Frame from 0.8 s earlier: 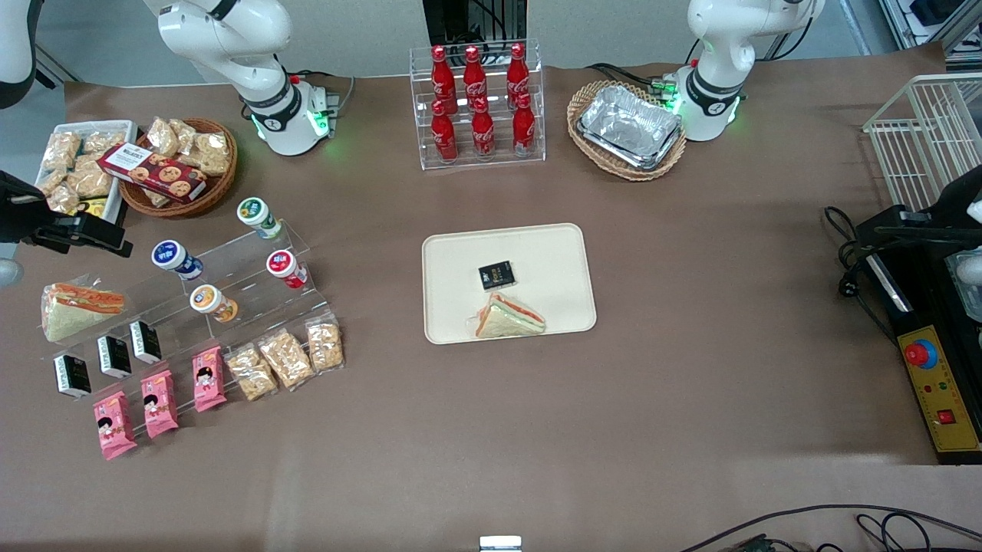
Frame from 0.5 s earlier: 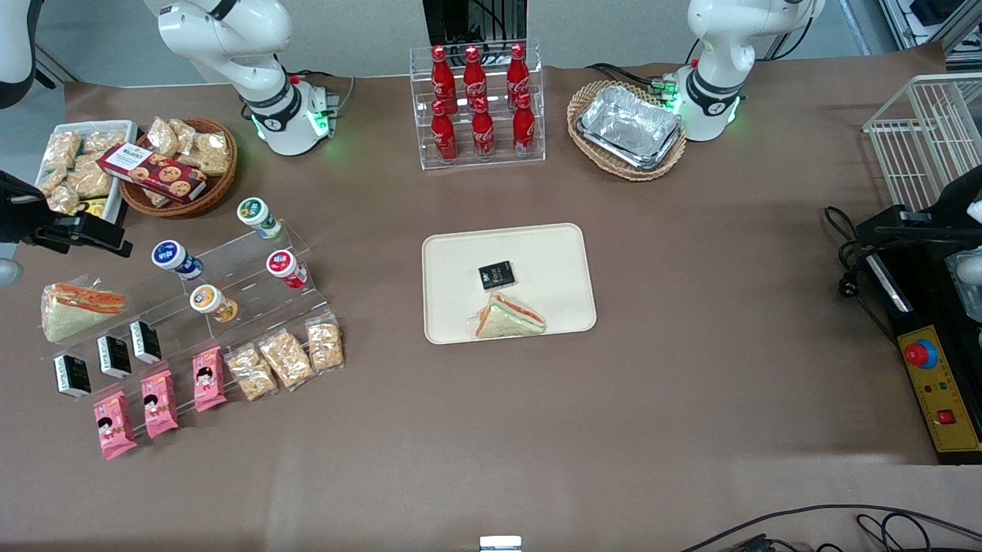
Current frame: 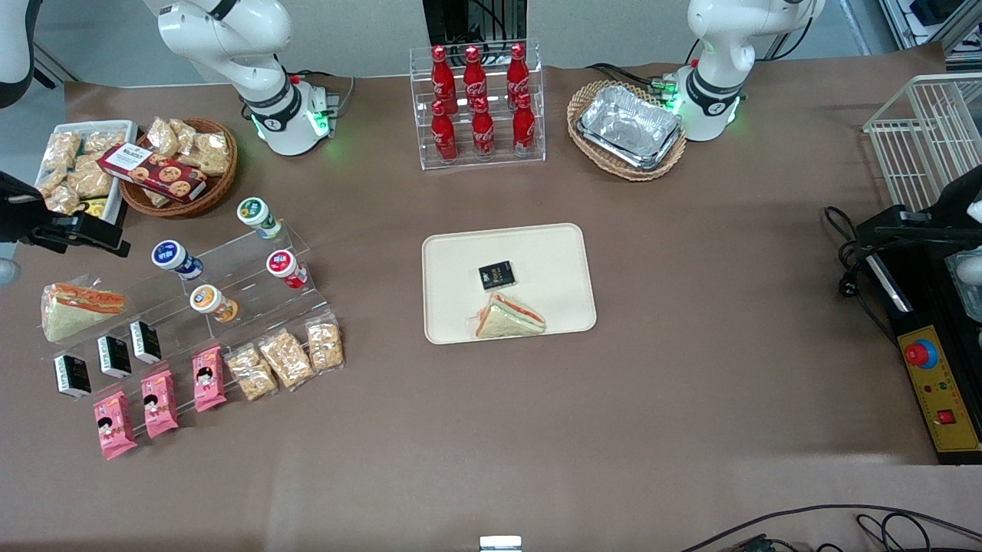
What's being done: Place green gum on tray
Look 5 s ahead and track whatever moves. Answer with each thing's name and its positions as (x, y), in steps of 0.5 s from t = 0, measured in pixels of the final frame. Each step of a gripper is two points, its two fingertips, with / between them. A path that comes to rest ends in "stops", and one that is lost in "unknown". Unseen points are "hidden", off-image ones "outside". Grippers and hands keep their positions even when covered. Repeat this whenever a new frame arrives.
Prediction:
gripper: (71, 247)/(126, 250) (80, 242)/(138, 243) (110, 225)/(165, 223) (146, 230)/(194, 229) (179, 229)/(223, 228) (206, 223)/(249, 223) (221, 215)/(263, 214) (229, 213)/(269, 211) (238, 212)/(277, 210) (244, 212)/(274, 211) (240, 218)/(266, 217)

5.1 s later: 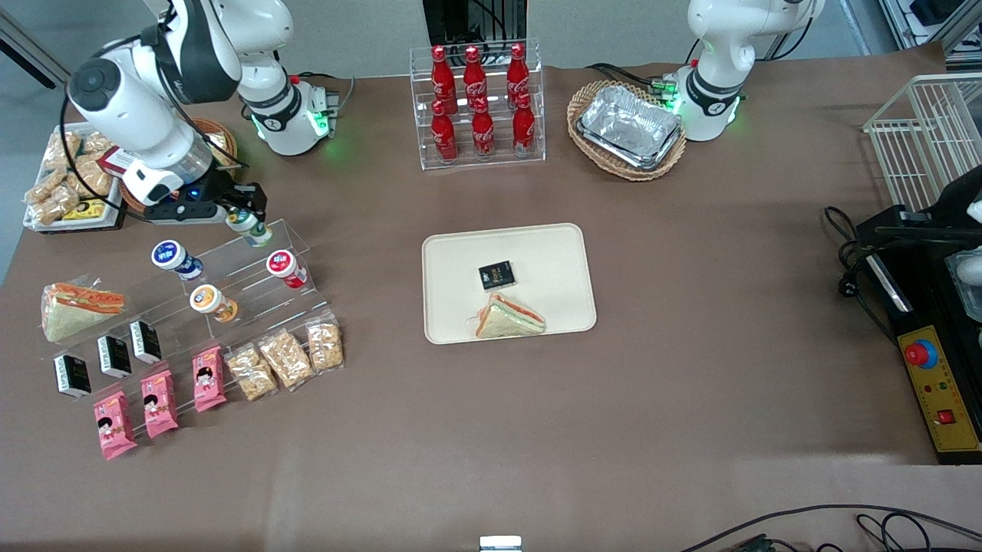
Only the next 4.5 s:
green-lidded gum bottle: (249, 225) (217, 220) (281, 219) (347, 228) (385, 242) (423, 255) (437, 261) stops
gripper: (236, 219)/(262, 218) (191, 204)/(222, 203) (263, 211)/(294, 214) (378, 216)/(407, 222) (431, 239)/(456, 244) (432, 253)/(455, 258) (431, 247)/(466, 254) (427, 248)/(466, 256) (325, 243)/(371, 250) (122, 261)/(175, 258)

